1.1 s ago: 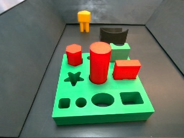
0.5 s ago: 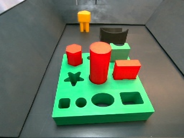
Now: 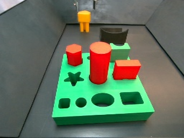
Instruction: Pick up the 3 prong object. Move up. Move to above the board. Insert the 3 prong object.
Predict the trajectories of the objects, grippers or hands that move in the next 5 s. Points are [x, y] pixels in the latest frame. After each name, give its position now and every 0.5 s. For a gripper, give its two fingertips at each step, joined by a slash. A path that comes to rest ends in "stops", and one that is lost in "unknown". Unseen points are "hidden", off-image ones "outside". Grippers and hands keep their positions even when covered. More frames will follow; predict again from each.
orange three-prong peg: [84, 21] [84, 21] [84, 21] [85, 20] [85, 17] [85, 15] [84, 9] [83, 2] hidden hidden hidden
gripper: [94, 10]/[79, 12] [92, 14]/[79, 16] [91, 18]/[78, 21] [87, 19]/[81, 20] [87, 19]/[81, 20] [87, 16]/[81, 17] [87, 7]/[81, 8] outside outside outside outside

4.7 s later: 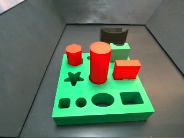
orange three-prong peg: hidden hidden hidden hidden hidden [94, 3] [99, 14] [97, 30] [97, 41] [99, 43] [99, 43]
gripper: outside outside outside outside outside outside [108, 13]/[94, 11] [102, 33]/[90, 31] [103, 41]/[92, 38] [105, 44]/[94, 41] [105, 44]/[94, 41]

